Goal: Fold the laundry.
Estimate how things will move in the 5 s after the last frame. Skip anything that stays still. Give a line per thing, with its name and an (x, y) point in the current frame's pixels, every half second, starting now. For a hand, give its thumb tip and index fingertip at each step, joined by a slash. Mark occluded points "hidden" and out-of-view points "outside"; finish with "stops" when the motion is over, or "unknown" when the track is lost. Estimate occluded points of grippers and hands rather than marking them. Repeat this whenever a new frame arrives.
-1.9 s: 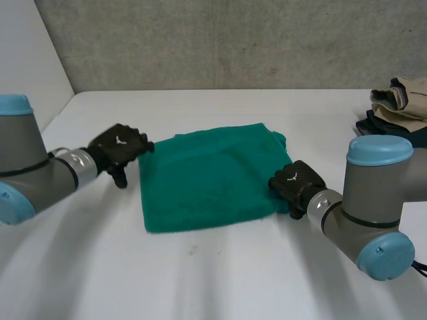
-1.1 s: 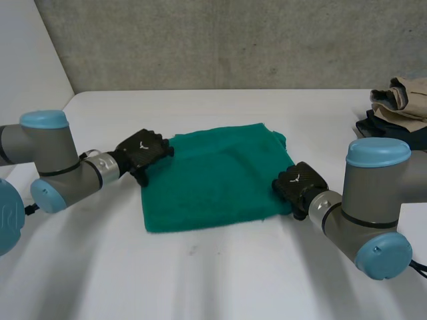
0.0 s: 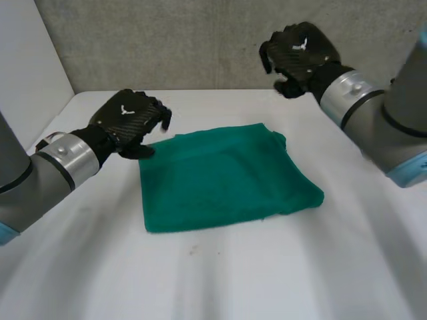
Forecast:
green towel: (221, 178) (221, 178) (223, 166) (213, 169) (210, 171) (210, 171) (212, 170) (211, 178) (206, 194) (201, 209) (234, 208)
left black-gloved robot hand: (151, 153)/(165, 127) (150, 232)/(180, 200) (166, 214)/(187, 191) (187, 190)/(198, 148) (162, 186)/(182, 147) (161, 184)/(181, 157) (173, 183)/(189, 165) (168, 198)/(183, 181) (157, 224)/(171, 203) (145, 250)/(160, 226) (149, 251)/(167, 215)
right black-gloved robot hand: (278, 86)/(268, 71) (304, 199)/(287, 168) (311, 164)/(296, 141) (252, 133)/(234, 85) (251, 186)/(238, 131) (247, 200)/(237, 168) (243, 184)/(234, 167) (246, 186)/(236, 169) (245, 198)/(233, 177) (245, 209)/(229, 185) (263, 174)/(251, 154)

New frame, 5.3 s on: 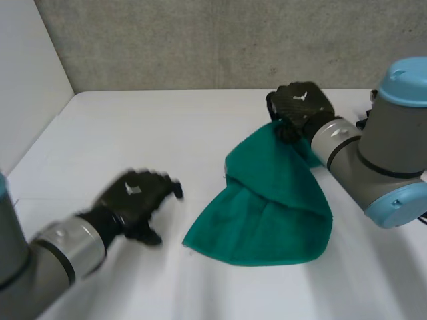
green towel: (270, 201) (273, 211) (275, 211) (276, 197) (277, 148) (226, 172) (205, 165) (209, 158) (215, 154) (213, 150) (211, 146)
left black-gloved robot hand: (158, 241)/(179, 196) (198, 271)/(226, 230) (217, 253)/(243, 222) (218, 222)/(238, 200) (189, 169)/(201, 147) (154, 166)/(158, 148) (159, 124)/(161, 104) (124, 125)/(125, 105) (89, 138)/(89, 119) (95, 146)/(96, 130) (101, 153)/(104, 140)
right black-gloved robot hand: (280, 134)/(273, 119) (284, 167)/(276, 152) (285, 179)/(279, 164) (291, 166)/(284, 150) (310, 91)/(303, 73) (282, 115)/(272, 63) (269, 196)/(254, 143) (312, 145)/(299, 112) (352, 84)/(344, 69) (336, 123)/(330, 102) (321, 163)/(316, 135)

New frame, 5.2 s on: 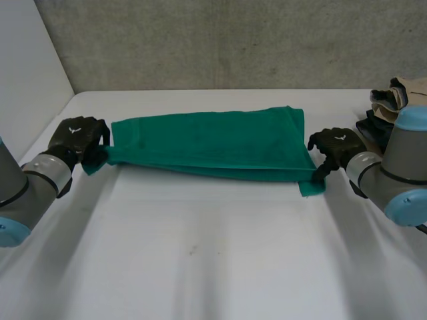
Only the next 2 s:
green towel: (211, 145) (209, 144) (224, 178) (219, 114) (211, 120)
left black-gloved robot hand: (103, 157)/(107, 145) (96, 164)/(98, 151) (92, 193)/(101, 178) (82, 116)/(86, 100) (90, 139)/(93, 126)
right black-gloved robot hand: (315, 179)/(310, 148) (327, 172)/(324, 154) (342, 186)/(335, 172) (356, 104)/(349, 84) (350, 128)/(338, 107)

